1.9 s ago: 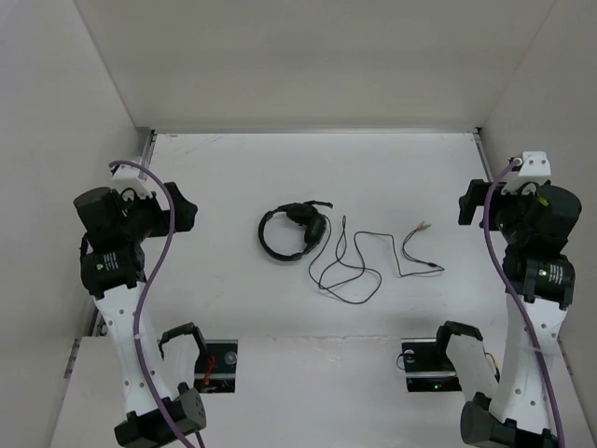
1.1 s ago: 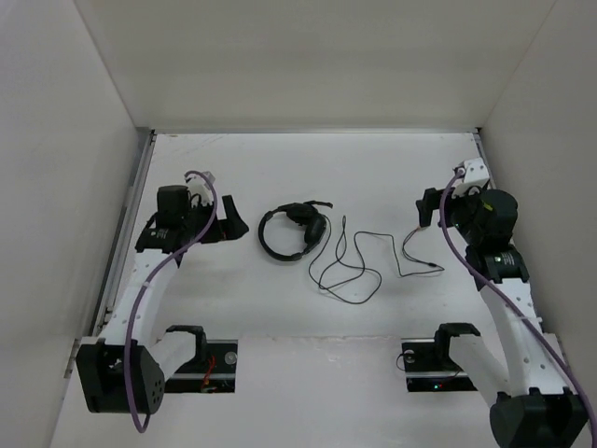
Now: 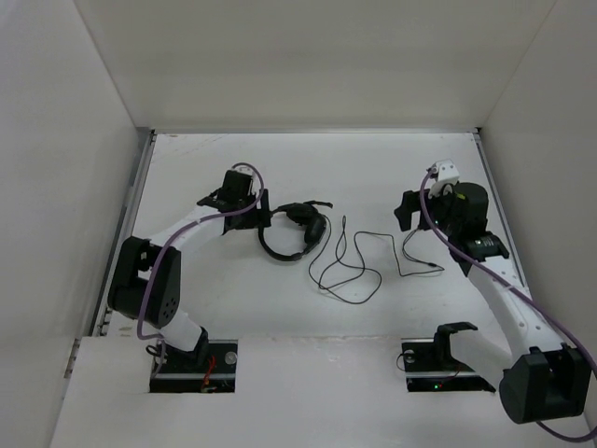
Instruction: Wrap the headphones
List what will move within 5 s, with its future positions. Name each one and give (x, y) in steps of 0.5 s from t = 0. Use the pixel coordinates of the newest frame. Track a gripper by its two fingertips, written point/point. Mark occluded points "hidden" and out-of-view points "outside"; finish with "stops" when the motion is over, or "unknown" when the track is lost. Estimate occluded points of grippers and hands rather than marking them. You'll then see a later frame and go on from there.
black headphones: (295, 229) (295, 229) (296, 226) (298, 222) (305, 163) (298, 118) (304, 88) (281, 59) (252, 43) (229, 34) (247, 38)
thin black headphone cable: (368, 260) (368, 260) (368, 260) (368, 260) (365, 239) (363, 223) (361, 214) (357, 204) (348, 196) (330, 196) (328, 199)
robot's left gripper: (242, 224)/(267, 223) (254, 226)/(273, 226) (256, 238)/(263, 238) (262, 223)/(265, 223) (268, 160)/(271, 159) (264, 123)/(267, 123) (271, 95)/(274, 94) (254, 76)/(257, 74) (232, 55)/(234, 53) (205, 42)/(207, 40) (222, 51)/(224, 49)
robot's right gripper: (395, 210)/(425, 202) (409, 202)/(440, 199) (413, 199)/(443, 198) (404, 199)/(433, 196) (348, 179)/(371, 169) (317, 158)/(338, 148) (307, 125)/(325, 118) (293, 158)/(303, 153) (271, 202)/(275, 197) (273, 221)/(273, 221) (284, 199)/(284, 199)

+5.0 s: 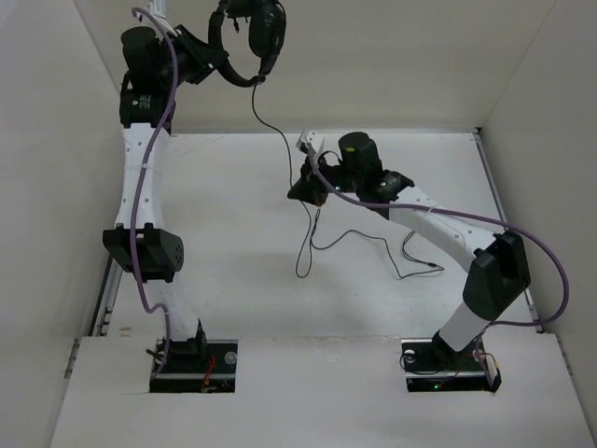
black headphones: (248, 38) (284, 96) (306, 134) (327, 172) (338, 164) (346, 144) (354, 124) (358, 111) (357, 94) (361, 75) (320, 43)
thin black headphone cable: (328, 199) (355, 202) (373, 204) (390, 207) (393, 214) (393, 218) (394, 222) (392, 217) (389, 209) (385, 201) (372, 195)
robot's left gripper: (224, 54)/(226, 52) (241, 101)/(245, 100) (257, 142)/(260, 143) (291, 159)/(294, 161) (311, 155)/(314, 157) (322, 140)/(325, 142) (320, 103)/(323, 104) (326, 93)/(329, 94) (322, 75)/(325, 76) (325, 58)/(328, 59) (277, 25)/(280, 25)
robot's right gripper: (287, 194)/(287, 194) (340, 149)/(340, 149) (411, 54)/(412, 54) (391, 73)/(391, 72) (399, 95)/(399, 95) (389, 119)/(389, 119) (361, 128)/(361, 128) (348, 130)/(349, 130) (347, 135)/(347, 135) (330, 142)/(330, 142) (301, 188)/(302, 189)

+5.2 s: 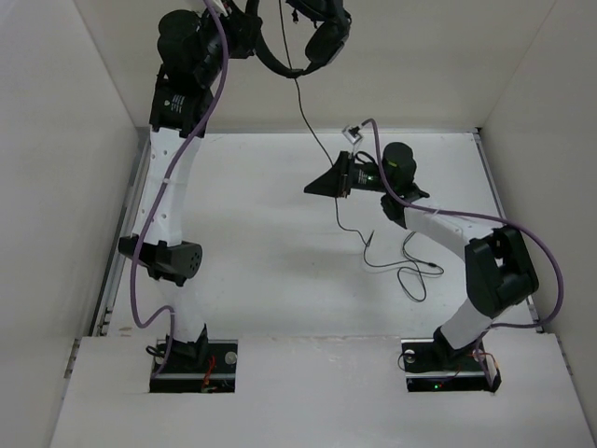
black headphones: (300, 28) (286, 22) (289, 25) (290, 30) (281, 38) (291, 76) (304, 114) (325, 151) (333, 171) (341, 178) (364, 161)
thin black headphone cable: (367, 192) (357, 190) (357, 190) (359, 189) (358, 190) (364, 201) (371, 210) (380, 218) (382, 222) (383, 220) (387, 202)
robot's left gripper: (256, 18)/(260, 18) (230, 18)/(235, 18) (236, 22)/(241, 22) (238, 21)/(242, 21) (223, 24)/(227, 24) (227, 42)/(231, 43) (262, 105)/(265, 106) (283, 131)/(286, 133) (297, 150)/(300, 152) (313, 162)/(316, 164) (329, 135)/(332, 137)
robot's right gripper: (304, 189)/(304, 189) (292, 221)/(292, 221) (310, 204)/(310, 204) (319, 194)/(319, 194) (321, 192)/(321, 192) (316, 192)/(316, 192) (330, 152)/(330, 152) (354, 134)/(354, 134) (370, 129)/(370, 129) (374, 115)/(374, 115) (389, 116)/(389, 116)

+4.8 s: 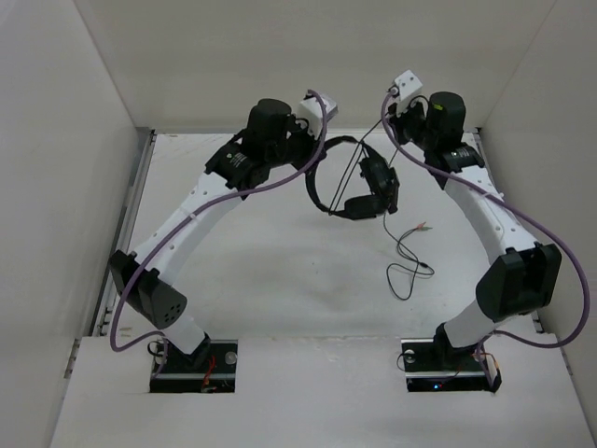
black headphones: (354, 178) (382, 130) (366, 74) (336, 41) (314, 25) (299, 67) (311, 107) (320, 147) (344, 164) (355, 152) (370, 106)
thin black headphone cable: (384, 216) (391, 178) (358, 155) (346, 138) (332, 130) (329, 146) (353, 165) (360, 177) (368, 176) (368, 169) (368, 139)
robot's left gripper: (324, 152)/(327, 155) (348, 95)/(352, 98) (324, 50)/(328, 52) (284, 16)/(289, 17) (252, 7)/(257, 7) (248, 52)/(252, 53) (266, 89)/(269, 91) (286, 124)/(289, 126) (311, 134)/(314, 137) (325, 119)/(328, 122) (335, 73)/(338, 75)
robot's right gripper: (387, 117)/(387, 117) (364, 125)/(364, 125) (320, 181)/(321, 181) (313, 190)/(314, 189) (303, 209)/(303, 209) (306, 196)/(306, 196) (336, 135)/(336, 135) (369, 113)/(369, 113) (388, 107)/(388, 107) (378, 112)/(378, 112) (334, 149)/(334, 149)

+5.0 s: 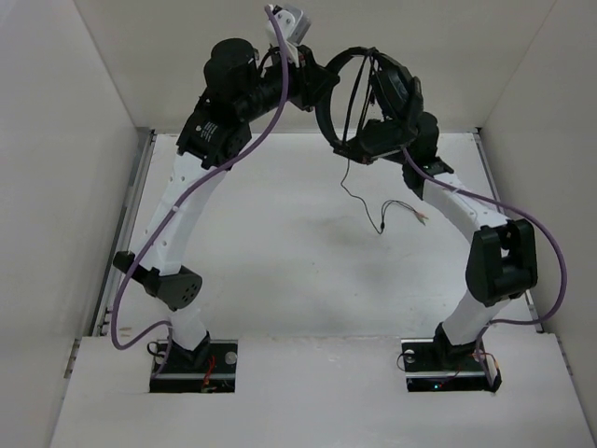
black headphones: (370, 104) (345, 56) (303, 26) (277, 31) (275, 55) (291, 91) (306, 146) (316, 162) (340, 176) (354, 163) (370, 114)
thin black headphone cable: (368, 137) (339, 106) (307, 91) (288, 98) (285, 116) (298, 140) (322, 160) (332, 161) (347, 167) (358, 162) (350, 126)
robot's left gripper: (335, 73)/(338, 75) (301, 33)/(305, 34) (248, 11)/(253, 12) (221, 20)/(226, 21) (220, 41)/(224, 41) (244, 78)/(248, 79) (271, 125)/(274, 127) (286, 139)/(289, 141) (311, 148)/(314, 150) (322, 134)/(325, 137) (335, 82)/(339, 84)
robot's right gripper: (333, 149)/(334, 149) (299, 193)/(300, 193) (292, 210)/(292, 209) (289, 219)/(289, 219) (290, 203)/(290, 203) (296, 186)/(296, 186) (339, 141)/(339, 141) (363, 116)/(363, 116) (371, 117)/(371, 117) (373, 122)/(373, 122) (337, 150)/(340, 148)

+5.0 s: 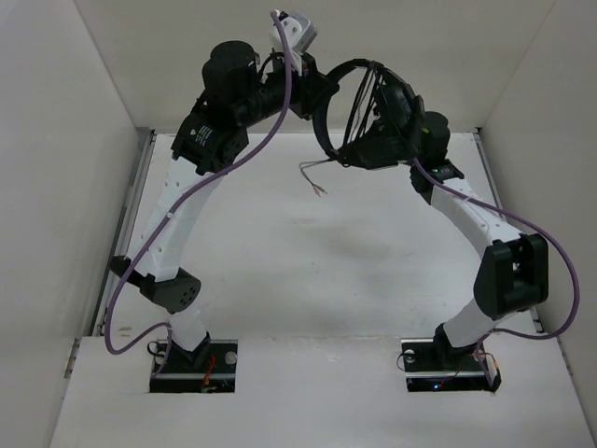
black headphones: (370, 115) (371, 97) (350, 61) (339, 47) (324, 54) (323, 51) (307, 59) (314, 90) (316, 116) (322, 148) (330, 164)
thin black headphone cable: (350, 126) (346, 113) (332, 87) (320, 78) (308, 82) (311, 80) (301, 84) (310, 106) (319, 122) (327, 144) (334, 157)
robot's left gripper: (335, 82)/(339, 84) (337, 68)/(341, 70) (306, 36)/(310, 38) (288, 28)/(293, 29) (266, 34)/(270, 35) (269, 33)/(273, 34) (253, 39)/(257, 40) (271, 68)/(275, 69) (276, 94)/(279, 95) (291, 124)/(294, 126) (303, 143)/(306, 145)
robot's right gripper: (337, 150)/(339, 148) (309, 159)/(310, 158) (301, 176)/(301, 176) (291, 192)/(291, 192) (300, 183)/(300, 183) (307, 179)/(307, 179) (310, 177)/(310, 177) (308, 167)/(308, 167) (326, 146)/(326, 146) (334, 137)/(334, 137) (344, 132)/(344, 132)

